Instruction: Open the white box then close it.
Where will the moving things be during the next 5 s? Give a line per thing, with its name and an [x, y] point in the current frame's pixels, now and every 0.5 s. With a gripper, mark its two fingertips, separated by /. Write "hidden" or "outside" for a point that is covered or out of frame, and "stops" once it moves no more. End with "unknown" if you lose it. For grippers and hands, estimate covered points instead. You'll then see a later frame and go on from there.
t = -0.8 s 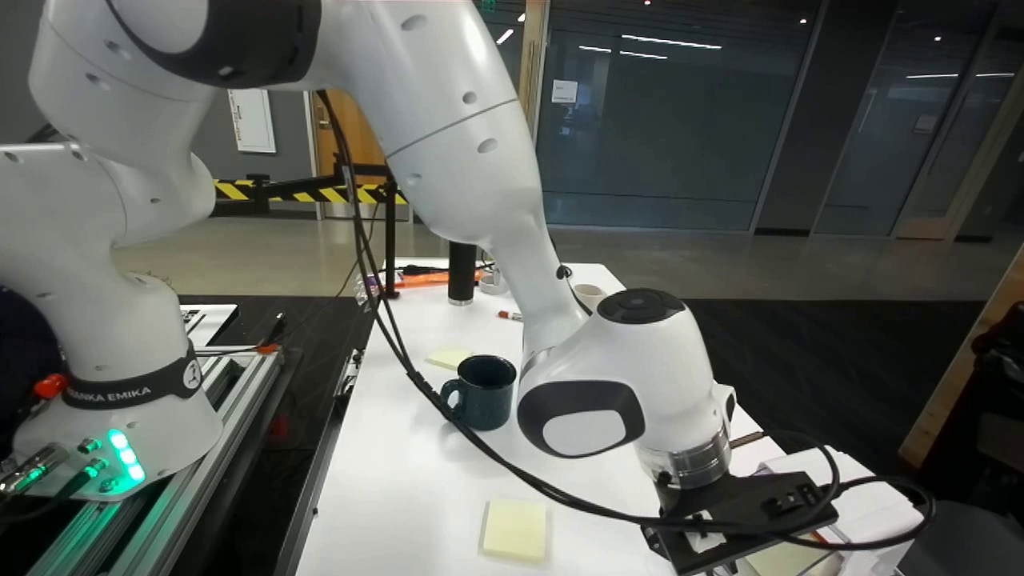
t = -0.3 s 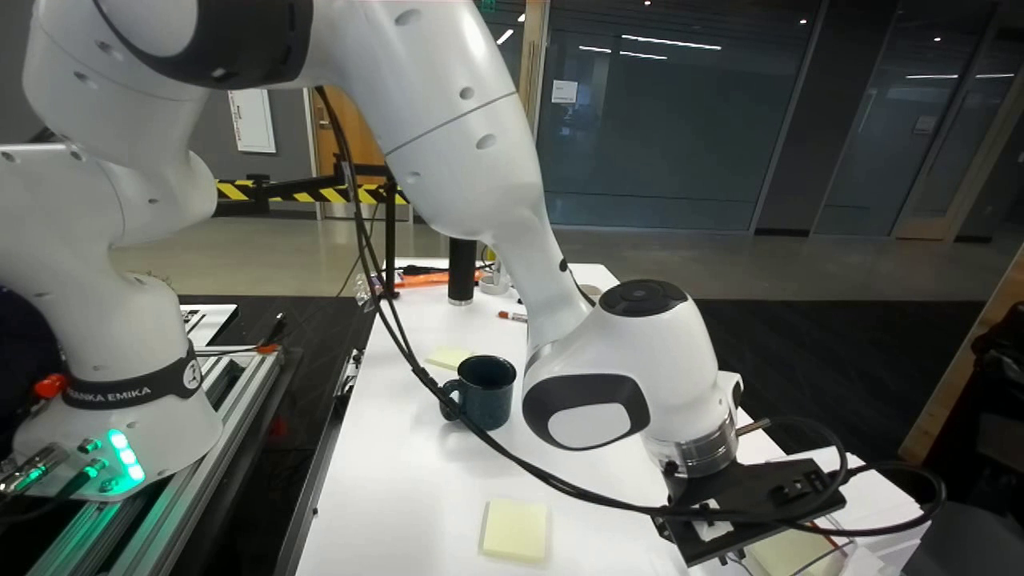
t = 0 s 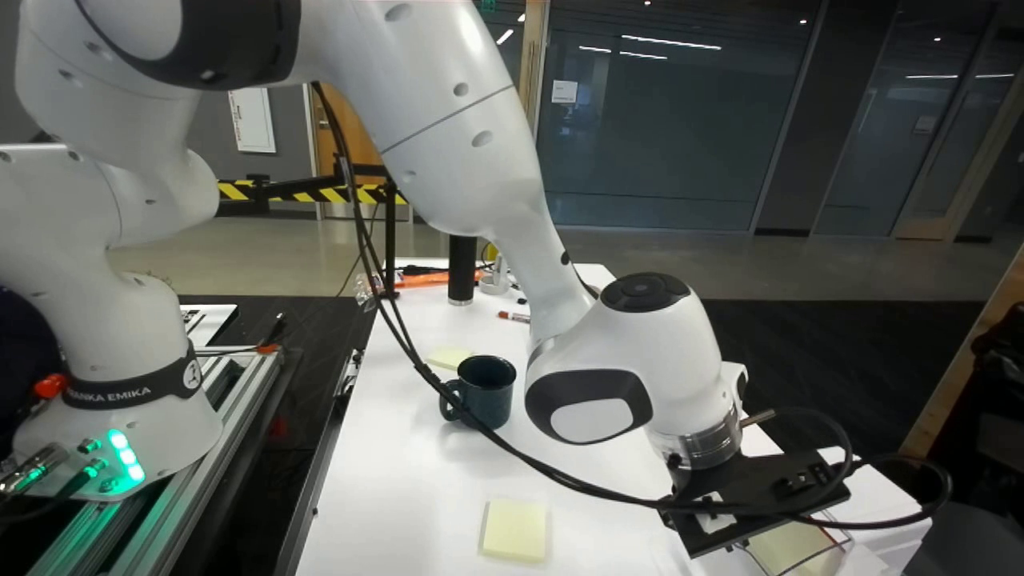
white box with clear lid: [838, 525] [825, 521] [816, 519] [799, 516] [777, 512] stops
gripper: [739, 540]/[726, 545] [745, 514]/[738, 517] [742, 510]/[735, 512] [728, 506]/[721, 508] [715, 490]/[701, 495] [719, 437]/[666, 457] [686, 412]/[617, 436] [619, 362]/[560, 384] [584, 345]/[540, 372] [546, 320]/[511, 343] [528, 303]/[504, 323]

